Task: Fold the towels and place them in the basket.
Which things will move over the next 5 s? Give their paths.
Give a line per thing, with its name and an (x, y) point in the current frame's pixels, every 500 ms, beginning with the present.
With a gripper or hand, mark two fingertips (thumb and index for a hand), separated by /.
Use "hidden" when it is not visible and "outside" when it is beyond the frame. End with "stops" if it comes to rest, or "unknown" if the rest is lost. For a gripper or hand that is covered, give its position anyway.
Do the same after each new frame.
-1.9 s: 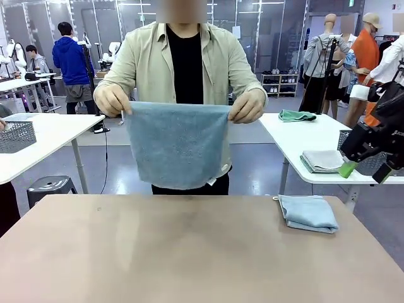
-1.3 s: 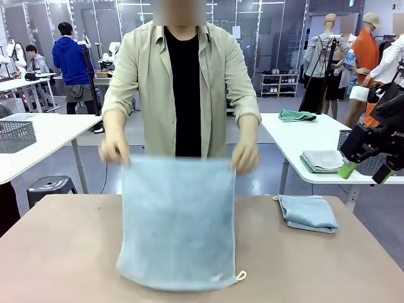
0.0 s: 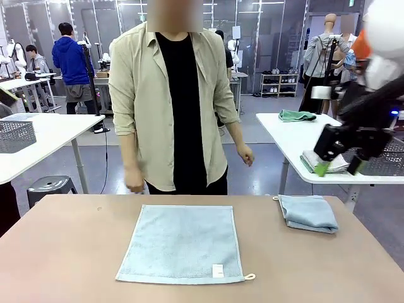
green towel: (297, 116) hidden hidden hidden hidden hidden hidden (295, 119) (291, 123) (288, 123) (286, 122)
hand on the left: (141, 187)/(139, 193) (169, 188)/(165, 193) (186, 187)/(181, 193) outside outside outside outside outside (291, 109)/(291, 116) stops
hand on the right: (247, 160)/(250, 167) (243, 160)/(246, 167) outside outside outside outside outside (284, 118)/(289, 117) (283, 109)/(289, 107) (284, 100)/(290, 99) (283, 98)/(288, 99)
robot's left gripper: outside/(13, 102) (61, 172)/(75, 154) (89, 221)/(101, 204) (91, 236)/(105, 216) (93, 233)/(106, 213) (93, 234)/(106, 214) (91, 252)/(103, 230) (91, 273)/(104, 249) (106, 282)/(116, 258) (115, 282)/(124, 259) (119, 282)/(129, 259)
robot's right gripper: (352, 174)/(322, 174) (285, 173)/(268, 185) (258, 191)/(252, 208) (248, 205)/(244, 223) (247, 205)/(242, 223) (246, 206)/(242, 223) (241, 220)/(240, 240) (233, 237)/(234, 260) (231, 248)/(232, 271) (233, 260)/(235, 283) (234, 268)/(237, 292)

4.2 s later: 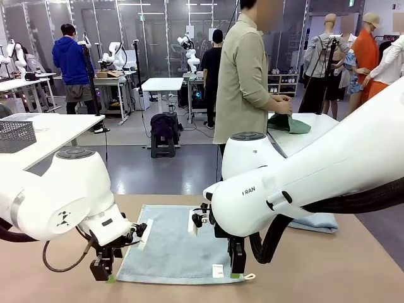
green towel: (289, 124) (287, 122) (285, 121) (283, 120) (282, 122) (287, 120) (293, 122) (297, 129) (299, 134) stops
hand on the left: (291, 109)/(291, 116) (290, 108)/(291, 114) (289, 107)/(290, 113) (289, 108)/(290, 114) (294, 117)/(294, 124) (308, 110)/(307, 118) (309, 111)/(307, 118) (299, 122)/(296, 129) (292, 130)/(288, 136) (300, 126)/(298, 133) (315, 131)/(314, 137)
hand on the right: (285, 101)/(291, 100) (284, 99)/(289, 99) (282, 97)/(287, 98) (281, 96)/(285, 98) (276, 100)/(281, 101) (287, 96)/(291, 97) outside outside outside outside outside
robot's left gripper: (111, 282)/(120, 258) (116, 283)/(126, 260) (120, 281)/(130, 258) (120, 281)/(130, 258) (120, 281)/(130, 258) (119, 282)/(128, 259) (117, 285)/(126, 263) (118, 287)/(127, 264) (120, 287)/(129, 264) (123, 285)/(130, 265) (122, 283)/(130, 265)
robot's right gripper: (231, 253)/(233, 276) (232, 263)/(235, 287) (236, 270)/(240, 295) (238, 270)/(242, 295) (238, 270)/(242, 295) (238, 270)/(243, 295) (241, 269)/(245, 294) (239, 268)/(243, 293) (238, 270)/(241, 293) (237, 272)/(239, 289) (238, 272)/(240, 287)

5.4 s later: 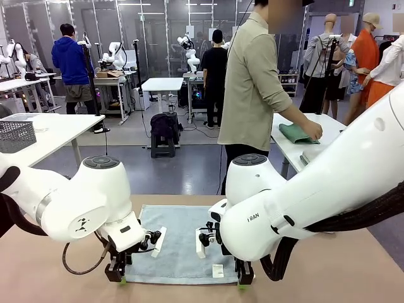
light blue towel: (183, 245) (183, 245) (185, 245) (185, 245) (185, 245) (185, 243) (185, 237) (185, 228) (185, 222) stops
green towel: (297, 134) (297, 134) (297, 134) (297, 134) (294, 130) (287, 123) (285, 118) (288, 117) (290, 116) hidden hidden
hand on the left: (318, 135)/(316, 141) (320, 136)/(318, 142) (305, 139)/(302, 146) (277, 149)/(273, 155) (267, 153)/(263, 159) (271, 151)/(267, 157) (273, 149)/(269, 156) outside outside outside outside
hand on the right: outside outside outside (285, 123)/(292, 127) (281, 118)/(289, 121) (275, 108)/(285, 110) (278, 103)/(287, 105) (285, 107)/(292, 109) (288, 109)/(295, 111) outside outside
robot's left gripper: (123, 282)/(130, 265) (125, 275)/(126, 272) (127, 273)/(128, 272) (128, 272)/(129, 271) (128, 272)/(129, 271) (129, 270)/(129, 269) (136, 246)/(136, 246) (136, 224)/(136, 223) (132, 216)/(132, 216) stops
robot's right gripper: (239, 273)/(241, 286) (240, 280)/(240, 280) (239, 278)/(239, 280) (239, 278)/(239, 280) (239, 278)/(239, 280) (238, 275)/(238, 277) (237, 257)/(237, 258) (241, 237)/(241, 238) (239, 221)/(240, 223) stops

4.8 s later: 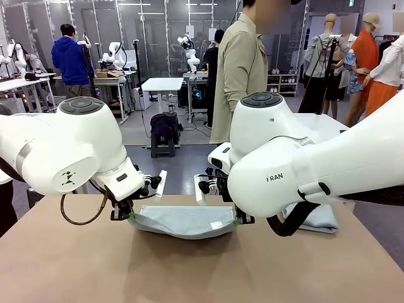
light blue towel: (184, 222) (182, 220) (181, 218) (179, 213) (180, 217) (180, 215) (180, 214) (180, 216) (181, 218) stops
robot's left gripper: (132, 217)/(132, 216) (128, 209)/(128, 208) (129, 198)/(129, 198) (129, 194)/(129, 193) (133, 196)/(133, 195) (133, 196)/(133, 195) (133, 195)/(133, 195) (137, 197)/(138, 196) (140, 201)/(141, 200) (139, 202)/(142, 194) (141, 192)/(145, 181)
robot's right gripper: (239, 221)/(239, 223) (239, 213)/(239, 214) (233, 202)/(233, 203) (231, 191)/(231, 192) (229, 192)/(230, 193) (228, 192)/(229, 194) (227, 192)/(227, 193) (227, 193)/(227, 194) (226, 197)/(227, 199) (225, 192)/(226, 199) (224, 181)/(226, 192)

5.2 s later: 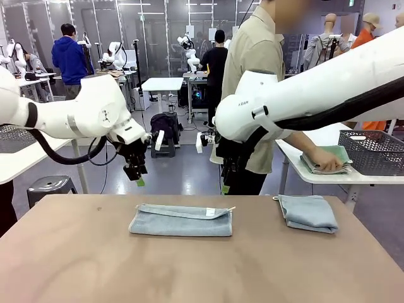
dark grey perforated basket: (376, 153) (376, 153) (376, 153) (376, 153) (376, 153) (376, 153) (376, 153) (375, 153) (362, 147) (346, 138) (333, 131)
hand on the left: (343, 164)/(335, 170) (339, 164)/(334, 170) (280, 167)/(275, 174) (243, 168)/(237, 175) outside (312, 162)/(308, 170) (329, 165)/(326, 174) (335, 166)/(330, 175) (336, 165)/(331, 174) (334, 165)/(329, 174) (333, 165)/(327, 173)
robot's left gripper: (142, 185)/(146, 174) (119, 166)/(123, 154) (93, 165)/(100, 153) (74, 162)/(83, 149) (64, 162)/(73, 150) stops
robot's right gripper: (224, 178)/(223, 191) (231, 173)/(221, 183) (252, 190)/(232, 192) (256, 208)/(232, 202) (255, 208)/(231, 201) (255, 208)/(231, 201) (253, 217)/(229, 210) (245, 215)/(223, 211) (245, 218)/(225, 215) (241, 221)/(221, 216) (240, 222)/(220, 217)

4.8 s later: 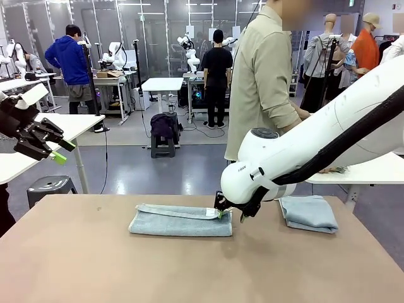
light blue towel: (181, 221) (181, 221) (181, 221) (181, 221) (181, 221) (181, 221) (181, 221) (181, 221) (187, 221) (193, 221) (195, 220)
green towel: hidden hidden hidden hidden hidden (324, 105) (315, 111) hidden hidden hidden hidden
stack of folded grey and green towels: (323, 159) hidden hidden hidden hidden (330, 105) (321, 114) hidden hidden hidden hidden
dark grey perforated basket: (336, 133) (327, 129) (322, 128) (322, 128) (322, 128) (322, 128) (322, 128) (322, 128) (322, 128) (322, 128) hidden
hand on the left: (333, 165)/(327, 173) outside outside outside outside (336, 93)/(341, 92) (328, 103)/(335, 103) outside outside outside outside
hand on the right: (307, 118)/(312, 116) (298, 116)/(303, 115) (293, 117)/(299, 114) (293, 116)/(299, 113) (297, 114)/(292, 124) (297, 113)/(292, 124) (297, 113)/(292, 124) (297, 112)/(292, 123) (296, 113)/(292, 123) (295, 114)/(291, 123) outside
robot's right gripper: (240, 221)/(221, 216) (240, 225)/(220, 220) (238, 225)/(223, 222) (235, 225)/(225, 223) (234, 227)/(225, 225) (229, 225)/(228, 225) (229, 225)/(229, 225) (229, 225)/(229, 225) (230, 224)/(230, 224) (241, 216)/(240, 216) (239, 210)/(238, 210)

